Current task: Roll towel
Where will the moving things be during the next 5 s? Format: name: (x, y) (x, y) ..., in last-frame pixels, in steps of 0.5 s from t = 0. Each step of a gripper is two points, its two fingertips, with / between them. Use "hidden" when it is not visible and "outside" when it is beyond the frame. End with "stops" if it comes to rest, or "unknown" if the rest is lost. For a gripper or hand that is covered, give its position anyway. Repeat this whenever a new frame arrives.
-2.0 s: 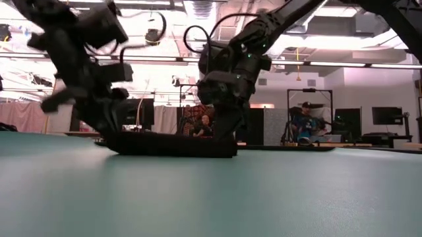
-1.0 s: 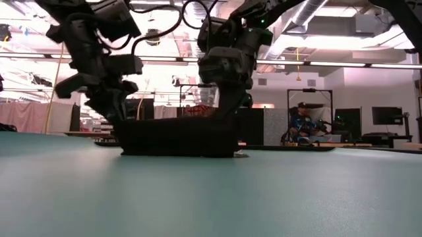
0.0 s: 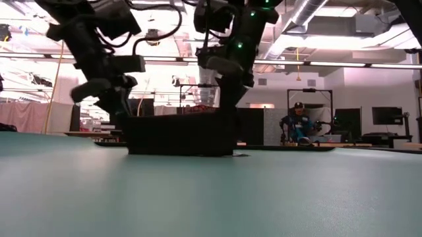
black towel: (179, 134) (174, 136) (171, 142) (170, 147) (171, 149) (174, 146) (173, 145) (173, 146) (174, 149) stops
robot's left gripper: (135, 126)/(135, 126) (120, 127)/(120, 127) (112, 130)/(112, 130) (112, 146)/(112, 146) (116, 149)/(116, 149) (111, 152)/(110, 152) (131, 103)/(130, 103) (142, 110)/(142, 110) (151, 139)/(151, 139) (146, 161)/(146, 161) (143, 164)/(143, 164)
robot's right gripper: (225, 116)/(225, 116) (225, 118)/(226, 118) (223, 136)/(223, 137) (221, 140)/(222, 141) (224, 157)/(224, 157) (224, 163)/(224, 163) (222, 163)/(222, 163) (220, 163)/(220, 163) (219, 163)/(220, 163) (215, 161)/(217, 163) (219, 145)/(222, 147)

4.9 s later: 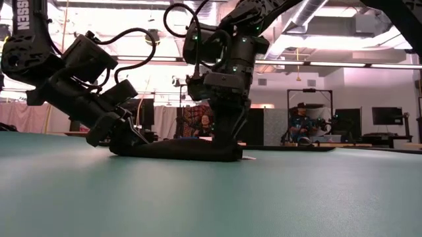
black towel: (176, 149) (178, 148) (178, 148) (180, 150) (186, 151) (186, 150) (185, 151) (185, 151) (184, 151) (191, 151) (197, 151)
robot's left gripper: (143, 164)/(143, 164) (143, 164)/(143, 164) (144, 163)/(144, 163) (150, 157)/(150, 157) (162, 147)/(162, 147) (166, 146)/(166, 146) (171, 115)/(171, 115) (168, 140)/(168, 140) (165, 138)/(165, 138) (164, 137)/(164, 137) (174, 151)/(174, 151)
robot's right gripper: (217, 148)/(219, 151) (196, 91)/(199, 94) (190, 113)/(192, 113) (189, 149)/(189, 149) (212, 166)/(212, 165) (210, 171)/(210, 170) (210, 171)/(210, 170) (207, 170)/(208, 170) (194, 158)/(194, 158) (207, 150)/(207, 151) (215, 156)/(215, 156)

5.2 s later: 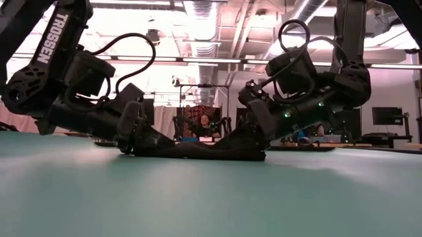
robot's left gripper: (170, 158)/(170, 158) (172, 153)/(172, 153) (159, 136)/(159, 136) (152, 96)/(152, 96) (152, 60)/(152, 60) (141, 23)/(141, 23) (108, 31)/(108, 31) (116, 71)/(116, 71) stops
robot's right gripper: (215, 156)/(215, 157) (213, 150)/(213, 151) (212, 148)/(212, 149) (209, 138)/(209, 139) (206, 48)/(204, 53) outside (310, 12)/(308, 15) (322, 55)/(321, 58) (320, 61)/(320, 64) (320, 65)/(320, 67) (320, 65)/(320, 68)

